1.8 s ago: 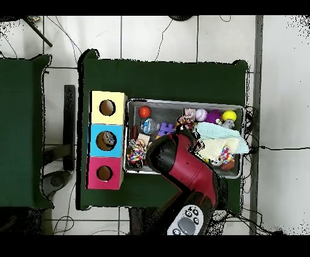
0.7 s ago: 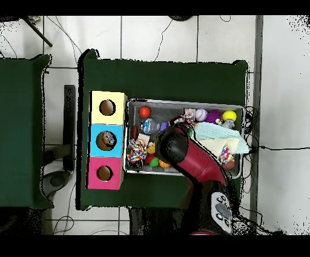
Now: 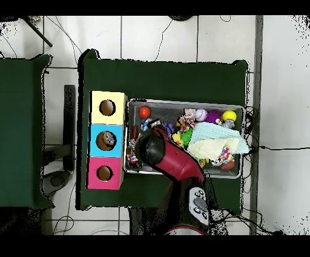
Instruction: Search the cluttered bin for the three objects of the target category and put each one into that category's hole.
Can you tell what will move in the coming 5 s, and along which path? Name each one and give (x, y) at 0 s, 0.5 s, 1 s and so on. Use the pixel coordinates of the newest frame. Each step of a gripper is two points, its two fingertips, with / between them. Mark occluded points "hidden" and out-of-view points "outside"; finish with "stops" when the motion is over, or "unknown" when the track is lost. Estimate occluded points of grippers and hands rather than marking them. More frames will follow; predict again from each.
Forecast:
gripper: (163, 123)/(167, 131) (156, 125)/(161, 134) (159, 132)/(163, 140) (164, 133)/(166, 142) (169, 131)/(170, 140) (172, 129)/(172, 138) (172, 129)/(172, 138) (164, 131)/(165, 140) (162, 133)/(163, 142) (166, 130)/(166, 139) (161, 127)/(161, 136)

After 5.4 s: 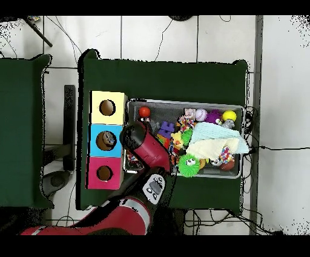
clear plastic bottle with blue label: (150, 126) (149, 126) (154, 124) (157, 123) (157, 123) (157, 123) hidden (156, 123) stops
gripper: (151, 123)/(152, 132) (147, 122)/(148, 131) (154, 121)/(154, 129) (157, 119)/(158, 127) (158, 118)/(158, 127) (161, 114)/(161, 123) (166, 111)/(166, 120) (167, 116)/(167, 125) (167, 119)/(167, 128) stops

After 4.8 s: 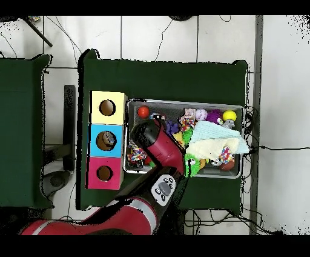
gripper: (167, 121)/(168, 130) (171, 121)/(171, 130) (171, 121)/(171, 130) (168, 121)/(168, 130) (165, 121)/(166, 130) (167, 118)/(169, 127) (168, 114)/(169, 123) (171, 115)/(172, 123) stops

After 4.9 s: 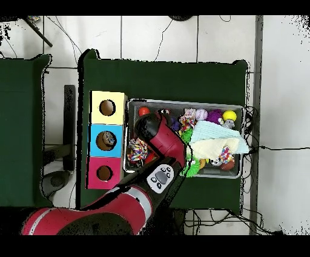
purple toy block: (175, 125) (175, 125) (173, 125) (168, 126) (164, 127) (164, 127) (166, 126) (171, 125) stops
gripper: (173, 115)/(174, 124) (172, 115)/(174, 124) (171, 115)/(172, 124) (165, 115)/(167, 124) (157, 117)/(159, 125) (153, 118)/(155, 127) (154, 118)/(156, 126) (163, 115)/(166, 123) (159, 115)/(163, 123) (155, 116)/(159, 123) (153, 117)/(158, 124)

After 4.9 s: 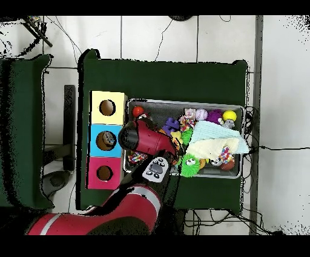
red ball: (139, 112) (139, 112) (137, 110) (137, 109) (161, 111) (177, 113) stops
gripper: (153, 117)/(158, 124) (152, 119)/(157, 126) (144, 118)/(150, 124) (141, 117)/(147, 122) (139, 115)/(146, 121) (139, 115)/(146, 120) (139, 115)/(146, 121) (139, 114)/(146, 119) (140, 114)/(146, 119) (140, 113)/(147, 119) (141, 118)/(148, 124)

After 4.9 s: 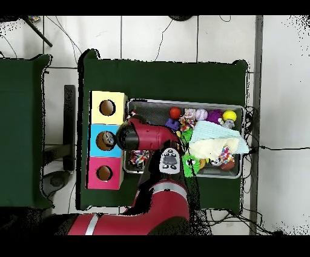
gripper: (140, 114)/(147, 119) (142, 120)/(149, 125) (146, 122)/(152, 128) (151, 121)/(157, 128) (155, 121)/(161, 128) (154, 122)/(159, 129) (149, 123)/(155, 129) (142, 121)/(149, 126) (139, 119)/(147, 123) (134, 118)/(142, 121) (134, 119)/(142, 122)

